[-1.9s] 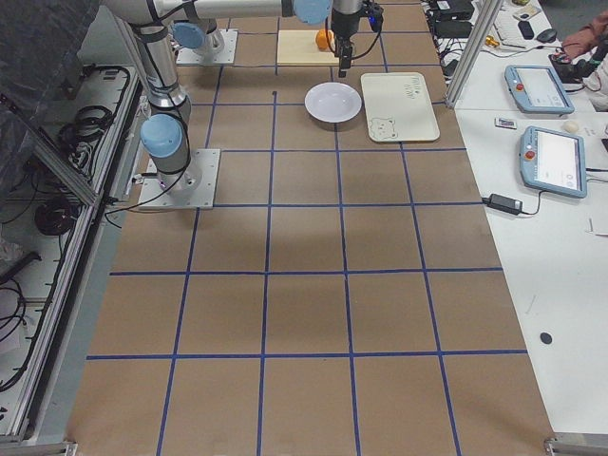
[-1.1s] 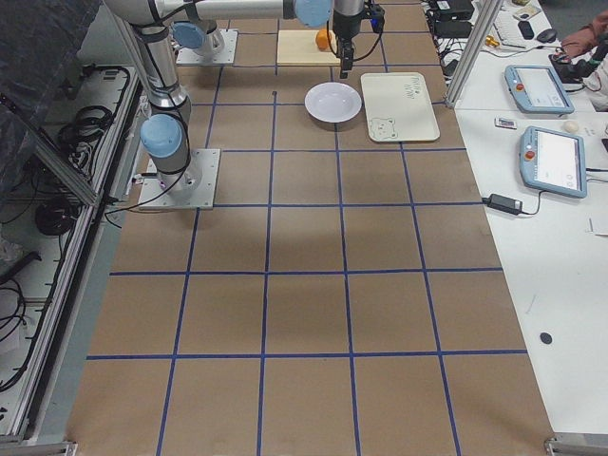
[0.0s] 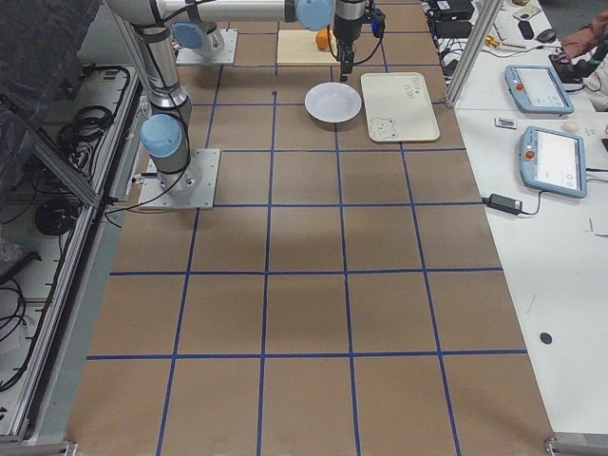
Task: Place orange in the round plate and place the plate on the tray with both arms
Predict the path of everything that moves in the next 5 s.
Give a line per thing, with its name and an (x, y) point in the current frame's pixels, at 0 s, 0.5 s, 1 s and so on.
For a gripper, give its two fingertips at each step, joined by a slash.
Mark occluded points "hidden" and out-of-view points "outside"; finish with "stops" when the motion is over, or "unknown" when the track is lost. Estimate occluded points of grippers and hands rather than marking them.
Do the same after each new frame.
orange: (324, 40) (324, 40) (324, 40) (324, 40) (324, 40) hidden hidden hidden hidden (332, 88) (330, 99)
robot's left gripper: outside outside outside outside/(324, 7) (326, 23)/(326, 34) (327, 32)/(325, 43) (327, 34)/(325, 43) (337, 34)/(337, 42) (339, 55)/(343, 64) (334, 85)/(340, 92) (329, 92)/(337, 101)
robot's right gripper: (340, 62)/(343, 81) (339, 63)/(342, 82) (339, 63)/(342, 82) (340, 63)/(343, 82) (339, 64)/(343, 83) (333, 71)/(336, 90) stops

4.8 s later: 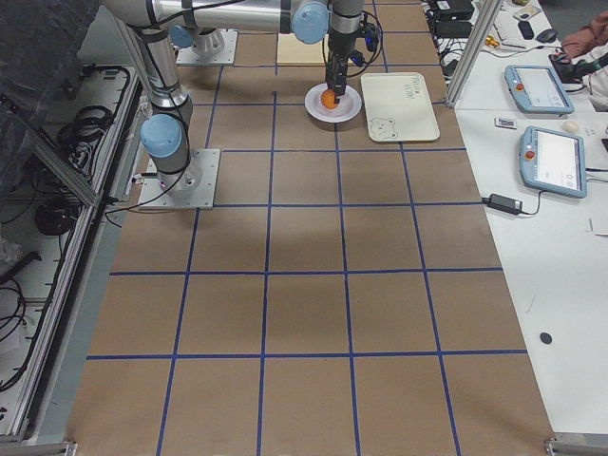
robot's left gripper: (330, 93)/(336, 101) (335, 76)/(343, 86) (331, 27)/(337, 37) outside/(321, 3) outside outside stops
robot's right gripper: (333, 72)/(336, 92) (334, 69)/(336, 88) (336, 62)/(337, 81) (338, 65)/(337, 87) (339, 77)/(334, 101) (335, 90)/(329, 114) (340, 93)/(335, 117) (340, 100)/(338, 124) (340, 101)/(339, 124) (335, 102)/(335, 123) (331, 99)/(331, 118)

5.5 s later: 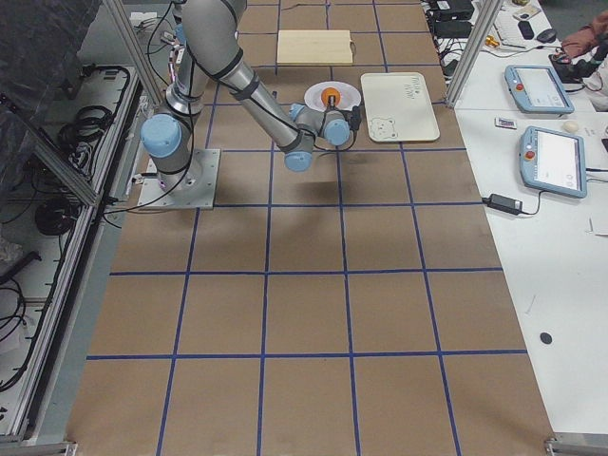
orange: (331, 97) (331, 95) (338, 90) (357, 77) (374, 67) (382, 75) (390, 83) hidden hidden hidden (385, 98)
round white plate: (333, 99) (333, 97) (339, 93) (358, 84) (375, 77) (384, 85) (393, 92) hidden hidden hidden (396, 100)
robot's right gripper: (330, 104)/(330, 112) (330, 106)/(330, 111) (331, 105)/(331, 107) (343, 94)/(343, 96) (376, 89)/(376, 91) (395, 99)/(394, 101) (394, 105)/(393, 107) (393, 103)/(390, 112) (403, 100)/(397, 122) (402, 101)/(396, 124) (371, 75)/(368, 96)

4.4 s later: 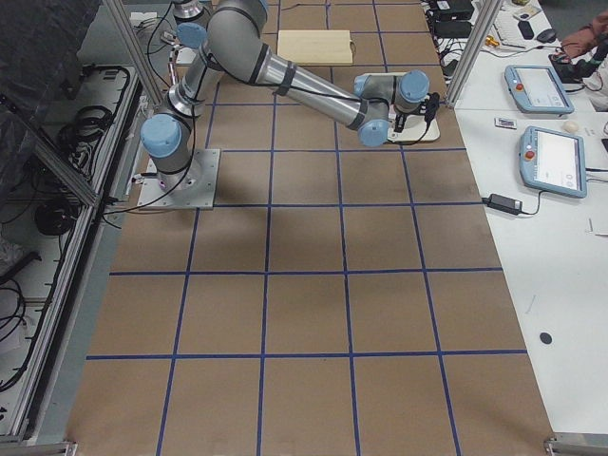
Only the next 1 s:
robot's right gripper: (404, 102)/(398, 125) (376, 79)/(372, 100) (347, 60)/(346, 78)

